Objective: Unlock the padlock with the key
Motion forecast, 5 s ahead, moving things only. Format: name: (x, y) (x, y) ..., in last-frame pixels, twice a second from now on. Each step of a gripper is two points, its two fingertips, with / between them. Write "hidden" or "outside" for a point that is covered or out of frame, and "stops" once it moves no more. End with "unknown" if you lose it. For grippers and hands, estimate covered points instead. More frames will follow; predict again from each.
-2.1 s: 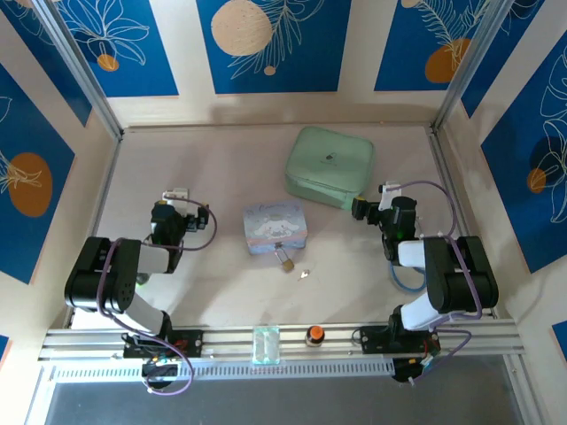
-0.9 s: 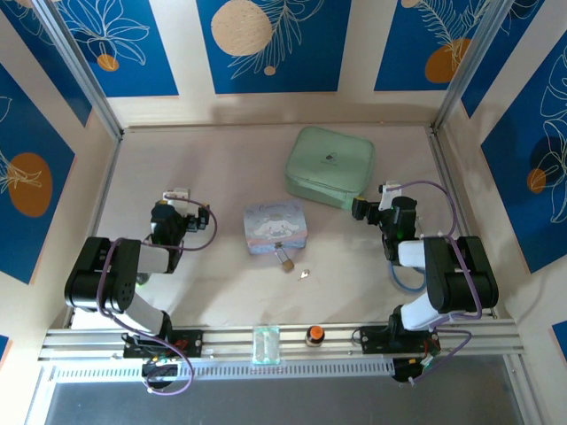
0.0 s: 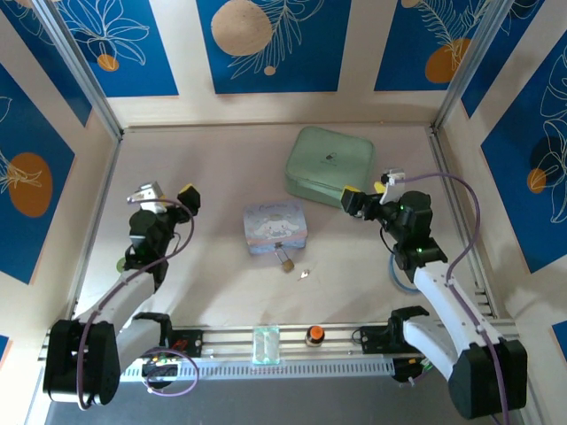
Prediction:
small metal key: (304, 275) (304, 275) (304, 275) hidden hidden (299, 281) hidden hidden (285, 275) (284, 271) (284, 267)
robot's left gripper: (163, 195)/(189, 186) (210, 229)/(231, 221) (234, 252)/(257, 247) (239, 257)/(264, 253) (240, 256)/(265, 253) (241, 256)/(266, 253) (241, 256)/(266, 253) (241, 256)/(267, 253) (240, 256)/(266, 252) (242, 255)/(266, 250) (256, 254)/(269, 250)
robot's right gripper: (347, 188)/(375, 185) (307, 261)/(321, 255) (302, 271)/(311, 268) (300, 267)/(310, 264) (299, 279)/(307, 276) (303, 283)/(315, 279) (299, 283)/(312, 275) (302, 283)/(311, 276) (292, 276)/(293, 275) (288, 281)/(288, 281) (287, 270)/(288, 270)

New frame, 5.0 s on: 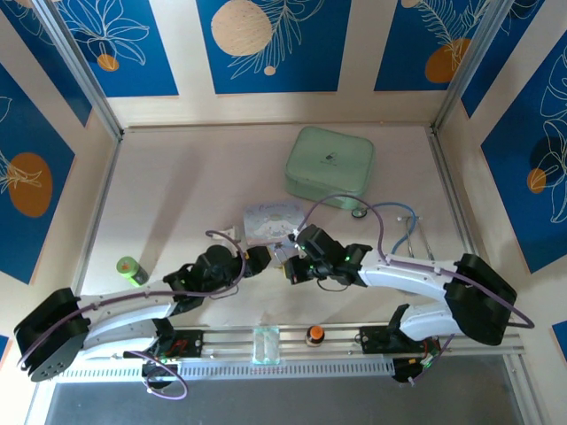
small metal key: (283, 267) (285, 258) (285, 258) (285, 257) (282, 251) (280, 247) (278, 233) (279, 226) stops
robot's left gripper: (256, 254)/(269, 251) (270, 254)/(279, 253) (275, 251)/(283, 249) (275, 247)/(282, 245) (276, 245)/(280, 245) (279, 243)/(279, 243) (271, 224)/(271, 224) (276, 216)/(276, 216) stops
robot's right gripper: (287, 269)/(288, 269) (288, 257)/(289, 257) (288, 256)/(288, 256) (287, 256)/(288, 256) (287, 256)/(287, 256) (283, 256)/(297, 253) (286, 227)/(297, 226) (280, 225)/(282, 224) (279, 227)/(280, 227) (283, 229)/(284, 229) (284, 227)/(284, 227)

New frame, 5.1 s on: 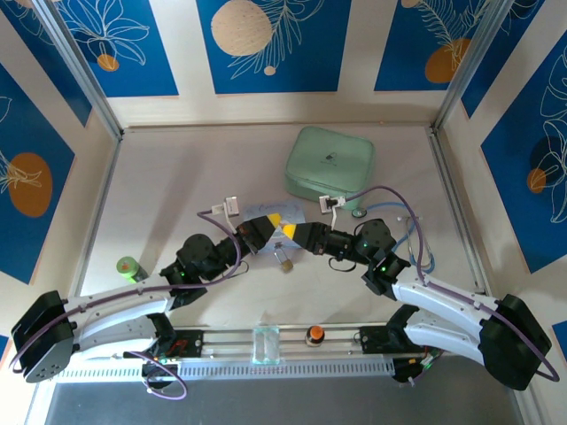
brass padlock: (284, 259) (284, 259) (284, 259) hidden hidden hidden hidden hidden (281, 255) (279, 253) (277, 250)
small metal key: (282, 225) (282, 224) (288, 229) (304, 242) (312, 248) (315, 250) (313, 255) (307, 262) (301, 270) (295, 268) (289, 262)
robot's left gripper: (277, 215)/(278, 215) (278, 215)/(278, 215) (259, 219)/(271, 216) (267, 253)/(293, 254) (266, 266)/(288, 264) (279, 265)/(294, 264) (291, 259)/(294, 259) (286, 260)/(289, 259) (283, 258)/(285, 256) (282, 255)/(284, 254) (282, 253)/(283, 252)
robot's right gripper: (284, 227)/(284, 227) (285, 227)/(285, 227) (292, 231)/(292, 231) (309, 243)/(309, 243) (315, 251)/(316, 251) (319, 254)/(319, 254) (321, 258)/(322, 258) (313, 267)/(314, 267) (304, 272)/(304, 272) (299, 270)/(299, 270) (293, 265)/(293, 265)

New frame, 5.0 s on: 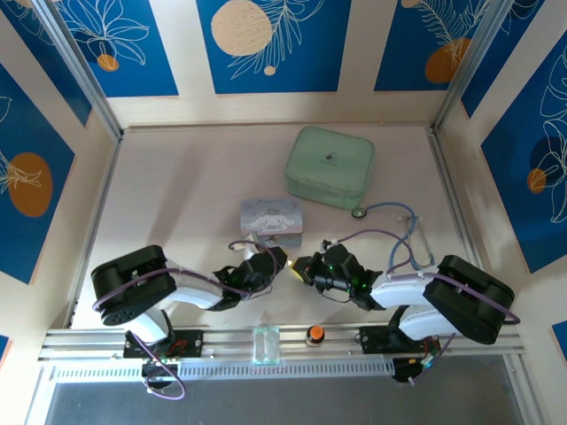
robot's left gripper: (282, 253)/(283, 251) (283, 249)/(284, 248) (284, 249)/(285, 248) (286, 250)/(287, 249) (285, 250)/(286, 249) (287, 250)/(288, 249) (284, 255)/(286, 254) (282, 254)/(284, 253) (282, 255)/(284, 254) (282, 259)/(284, 258) (261, 269)/(263, 269)
robot's right gripper: (293, 264)/(293, 264) (293, 259)/(293, 260) (294, 258)/(294, 259) (293, 257)/(294, 257) (291, 258)/(291, 258) (300, 251)/(309, 254) (290, 268)/(300, 259) (287, 263)/(292, 257) (289, 263)/(289, 262) (291, 271)/(294, 268) (299, 265)/(308, 260)

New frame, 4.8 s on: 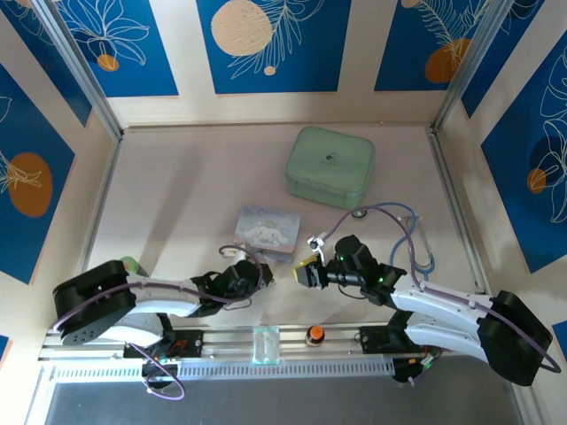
robot's left gripper: (267, 270)/(268, 269) (258, 268)/(260, 268) (254, 268)/(260, 269) (249, 269)/(256, 270) (249, 271)/(254, 272) (252, 271)/(256, 273) (256, 273)/(265, 275) (241, 254)/(267, 257) (227, 248)/(253, 246) stops
robot's right gripper: (295, 270)/(302, 264) (301, 256)/(311, 253) (301, 257)/(310, 253) (301, 260)/(310, 257) (301, 261)/(310, 258) (303, 261)/(311, 258) (302, 262)/(311, 260) (285, 272)/(297, 268) (253, 269)/(267, 264) (258, 269)/(270, 265) (257, 267)/(266, 265)

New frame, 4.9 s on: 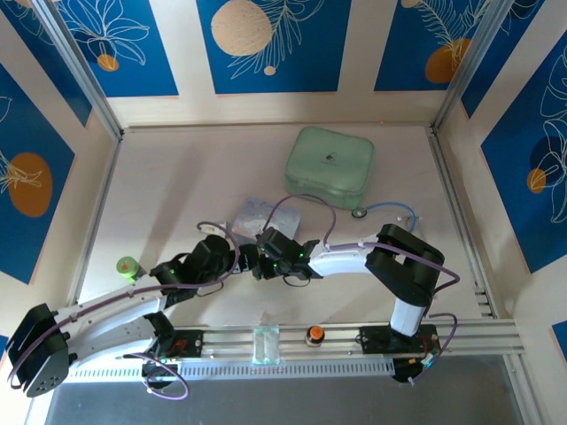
lavender cartoon tin box: (266, 228) (268, 230) (272, 230) (276, 234) (280, 238) (283, 240) (283, 238) (283, 235) (284, 234) (284, 233) (280, 222)
brass padlock: hidden (267, 263) (273, 264) (280, 267) (287, 270) (293, 271) (294, 265) (295, 260) (299, 254) (310, 251) (318, 259)
small metal key: hidden hidden (277, 280) (283, 283) (288, 286) (292, 287) (291, 280) (290, 273) (294, 264) (304, 261) (316, 272)
robot's left gripper: (228, 252)/(253, 249) (229, 252)/(254, 250) (232, 226)/(261, 227) (238, 228)/(258, 229) (235, 245)/(254, 244) (248, 247)/(270, 248) (250, 245)/(268, 245) (252, 243)/(269, 243) (252, 243)/(269, 243) (251, 242)/(267, 242) (240, 228)/(257, 228)
robot's right gripper: (257, 267)/(266, 264) (267, 269)/(271, 268) (276, 267)/(279, 267) (276, 266)/(278, 266) (291, 277)/(293, 277) (294, 276)/(297, 276) (294, 268)/(296, 269) (293, 262)/(294, 264) (301, 251)/(302, 253) (310, 251)/(312, 253) (318, 261)/(320, 263)

